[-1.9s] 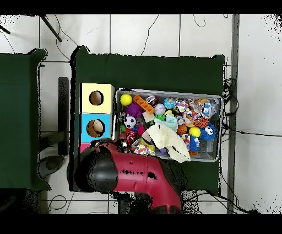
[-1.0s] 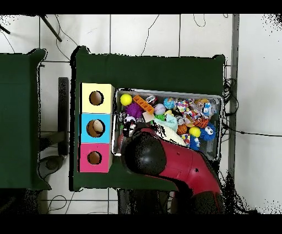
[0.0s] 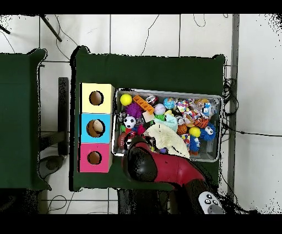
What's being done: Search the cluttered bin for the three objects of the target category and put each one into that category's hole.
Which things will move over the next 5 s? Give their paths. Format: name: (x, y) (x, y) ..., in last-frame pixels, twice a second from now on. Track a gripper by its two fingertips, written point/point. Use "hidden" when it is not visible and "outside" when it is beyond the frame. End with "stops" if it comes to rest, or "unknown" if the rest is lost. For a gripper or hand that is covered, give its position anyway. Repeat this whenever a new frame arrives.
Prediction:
gripper: (133, 135)/(142, 134) (131, 142)/(140, 141) (132, 144)/(141, 143) (131, 146)/(140, 145) (137, 146)/(146, 145) (139, 145)/(148, 144) (130, 148)/(139, 146) (130, 151)/(139, 149) (133, 150)/(142, 148) (134, 150)/(143, 149) (134, 152)/(142, 151)

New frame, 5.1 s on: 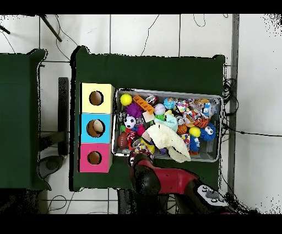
polka-dot snack packet: (144, 150) (144, 150) (144, 150) (144, 148) (146, 145) (147, 135) (138, 126) (107, 127) (92, 126) (97, 120) (100, 109)
gripper: (134, 152)/(142, 150) (135, 150)/(143, 149) (136, 150)/(142, 149) (140, 148)/(140, 148) (142, 146)/(142, 146) (146, 137)/(146, 137) (136, 128)/(136, 128) (101, 130)/(101, 130) (85, 129)/(85, 129) (94, 122)/(94, 122) (96, 111)/(96, 111)

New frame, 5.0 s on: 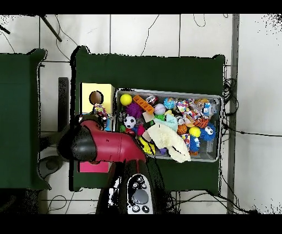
polka-dot snack packet: (100, 110) (100, 100) (101, 96) (100, 95) (99, 97) (98, 97) (97, 98) hidden hidden hidden hidden
gripper: (96, 112)/(96, 112) (96, 102)/(96, 102) (98, 93)/(98, 93) (97, 93)/(97, 93) (97, 94)/(97, 94) (97, 95)/(97, 95) (98, 97)/(98, 97) (98, 94)/(98, 94) (96, 94)/(103, 94) stops

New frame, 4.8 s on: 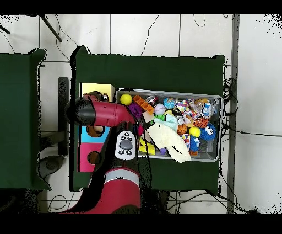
gripper: (96, 94)/(103, 94) (96, 95)/(103, 94) (96, 95)/(102, 95) (99, 94)/(99, 94) (99, 93)/(99, 93) (96, 91)/(96, 91) (91, 87)/(91, 87) (111, 77)/(111, 77) (149, 75)/(149, 75) (164, 81)/(164, 81) (162, 85)/(162, 85)

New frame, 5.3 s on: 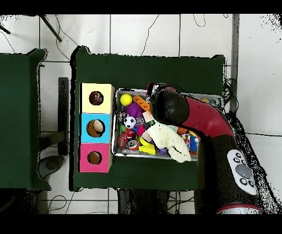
gripper: (160, 85)/(160, 85) (160, 82)/(160, 82) (165, 80)/(165, 80) (177, 78)/(177, 78) (189, 77)/(189, 77) (194, 86)/(194, 86) (194, 98)/(194, 98) (188, 95)/(195, 96) (185, 92)/(195, 93) (186, 90)/(195, 91) (182, 94)/(191, 94)

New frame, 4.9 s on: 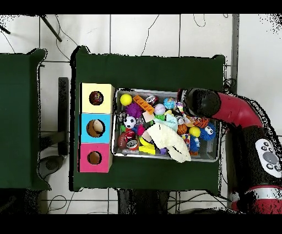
gripper: (182, 94)/(191, 94) (178, 97)/(186, 98) (173, 101)/(181, 102) (172, 104)/(181, 104) (175, 98)/(184, 99) (179, 95)/(188, 96) (180, 98)/(189, 99) (182, 103)/(191, 103) (187, 108)/(196, 108) (184, 109)/(193, 109) (184, 109)/(192, 109)

